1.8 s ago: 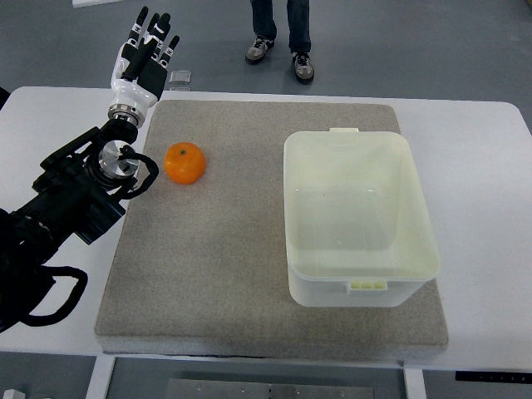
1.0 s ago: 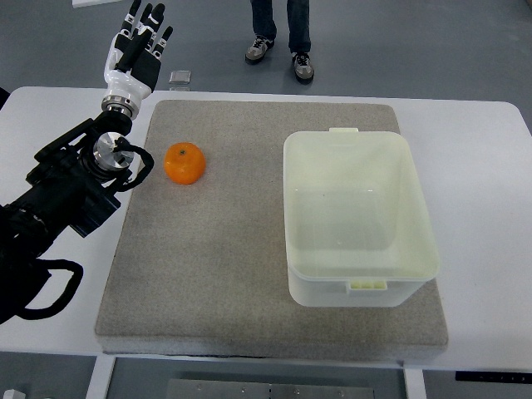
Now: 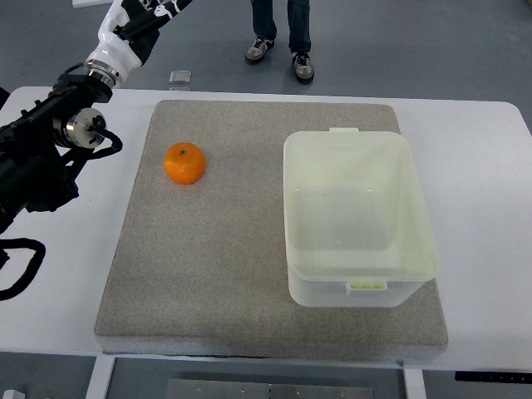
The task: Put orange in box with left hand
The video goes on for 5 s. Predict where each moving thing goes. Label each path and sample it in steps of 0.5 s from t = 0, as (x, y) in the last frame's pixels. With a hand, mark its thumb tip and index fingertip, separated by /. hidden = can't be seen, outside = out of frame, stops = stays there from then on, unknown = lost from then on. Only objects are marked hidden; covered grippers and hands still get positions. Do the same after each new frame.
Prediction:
orange: (185, 163) (185, 163) (185, 163) (185, 163) (185, 163) (185, 163) (181, 166) (177, 165) (177, 155) (190, 135) (236, 110)
left robot hand: (190, 0)/(150, 0) (207, 103)/(234, 27) (156, 123)/(210, 74) (150, 155)/(209, 119) (153, 170)/(210, 137) (152, 180)/(209, 151) (158, 186)/(205, 163) (165, 186)/(202, 167) (165, 177)/(202, 157) (181, 158)/(216, 136) (225, 136)/(265, 110)

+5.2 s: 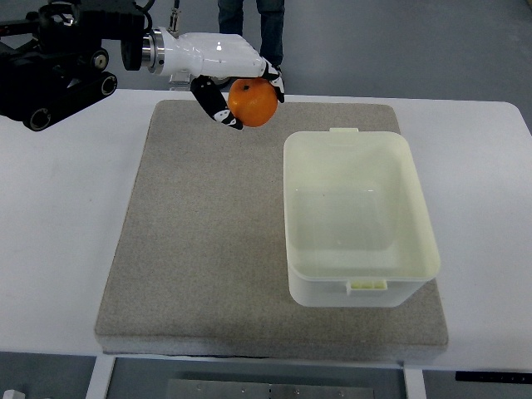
orange: (252, 101) (315, 126) (352, 171) (335, 180) (318, 189) (317, 197) (346, 216) (353, 227) (352, 217) stops
left robot hand: (241, 128)/(282, 101) (298, 154)/(350, 128) (329, 197)/(389, 180) (324, 203)/(391, 184) (320, 208)/(394, 188) (308, 193)/(380, 168) (264, 134)/(315, 88) (231, 101)/(259, 37) (214, 93)/(221, 23) (183, 54)/(167, 9) (154, 21)/(124, 0)

